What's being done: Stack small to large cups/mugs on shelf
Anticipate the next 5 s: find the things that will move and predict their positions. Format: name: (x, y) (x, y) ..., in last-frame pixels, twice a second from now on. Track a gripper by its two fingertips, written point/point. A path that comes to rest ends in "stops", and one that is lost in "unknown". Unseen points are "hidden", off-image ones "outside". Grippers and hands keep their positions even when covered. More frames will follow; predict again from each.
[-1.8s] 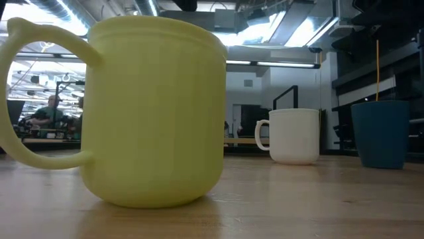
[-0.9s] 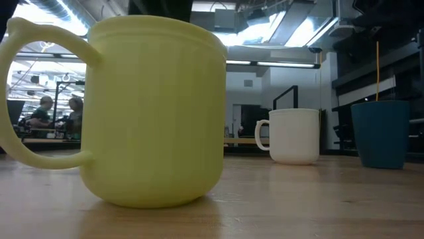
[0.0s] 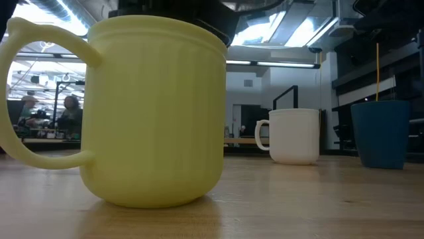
yellow mug: (142, 111) (177, 96) (201, 79) (180, 56) (166, 44) (187, 70) (212, 110) (216, 125) (219, 127) stops
robot's left gripper: (149, 134)/(155, 129) (171, 135)/(172, 134) (177, 89)/(177, 89) (148, 70)/(148, 70) (118, 55)/(119, 55) (133, 60)/(134, 61) (162, 110)/(163, 110) (166, 125)/(175, 126) (169, 105)/(192, 107) (187, 60)/(208, 58) (200, 42)/(217, 32)
robot's right gripper: (357, 34)/(338, 57) (354, 30)/(336, 54) (347, 35)/(334, 59) (346, 40)/(336, 65) (346, 40)/(336, 65) (347, 41)/(337, 66) (351, 47)/(340, 70) (350, 46)/(339, 69) (352, 45)/(339, 68) stops

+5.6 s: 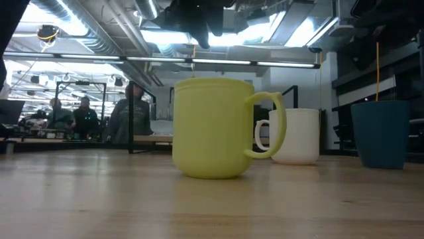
yellow mug: (219, 127) (219, 127) (219, 127) (219, 127) (219, 127) (219, 127) (219, 127) (222, 124) (230, 58) (224, 63) (223, 77)
robot's left gripper: (206, 49)/(216, 38) (210, 52)/(216, 43) (222, 70)/(227, 63) (223, 70)/(225, 59) (218, 84)/(216, 75) (219, 105)/(216, 99) (219, 141)/(215, 141) (220, 138)/(219, 138) (225, 82)/(225, 81) (220, 74)/(220, 74) (210, 88)/(210, 88)

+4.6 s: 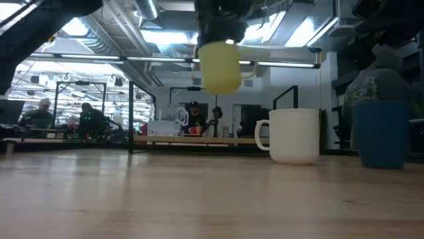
yellow mug: (223, 68) (223, 79) (223, 81) (220, 108) (216, 116) (216, 118) stops
robot's left gripper: (217, 78)/(217, 78) (217, 86)/(217, 86) (217, 88)/(217, 88) (214, 110)/(214, 110) (207, 118)/(207, 118) (207, 120)/(207, 120) (206, 121)/(207, 121) (204, 120)/(207, 121) (205, 111)/(208, 112) (208, 90)/(213, 90) (218, 80)/(224, 77)

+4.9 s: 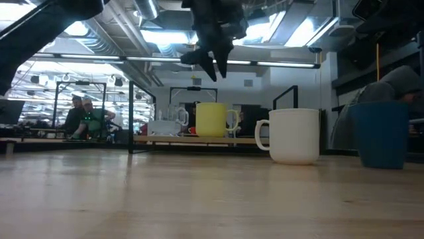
robot's left gripper: (215, 82)/(223, 79) (227, 74)/(235, 70) (225, 86)/(234, 84) (222, 106)/(230, 105) (218, 108)/(225, 107) (214, 109)/(221, 108) (211, 110)/(219, 109) (212, 110)/(219, 109) (210, 110)/(217, 109) (230, 92)/(238, 89) (275, 70)/(285, 64)

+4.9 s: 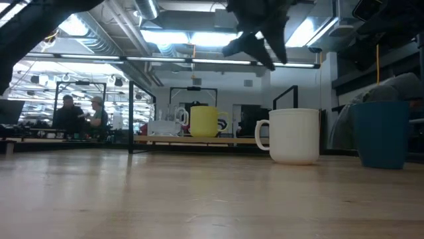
white mug: (291, 136) (291, 136) (291, 136) (291, 136) (290, 136) (288, 136) (276, 121) (259, 99) (243, 77) (227, 55) (218, 37)
robot's left gripper: (274, 71)/(283, 65) (273, 89)/(285, 85) (267, 104)/(280, 101) (265, 112)/(278, 109) (264, 124)/(278, 121) (261, 125)/(272, 123) (265, 125)/(266, 124) (246, 89)/(246, 89) (224, 69)/(224, 69) (213, 48)/(213, 48) (202, 23)/(202, 23)

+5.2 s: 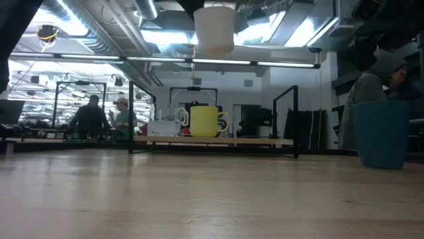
white mug: (215, 31) (218, 41) (217, 71) (211, 89) (212, 96) (218, 98) (223, 112) (227, 126) (231, 131) stops
robot's left gripper: (200, 27)/(201, 27) (206, 37)/(206, 37) (216, 66)/(216, 66) (217, 84)/(217, 83) (221, 86)/(221, 86) (226, 85)/(226, 85) (235, 93)/(235, 93) (235, 117)/(235, 117) (242, 116)/(241, 116) (248, 105)/(244, 105) (253, 67)/(264, 58)

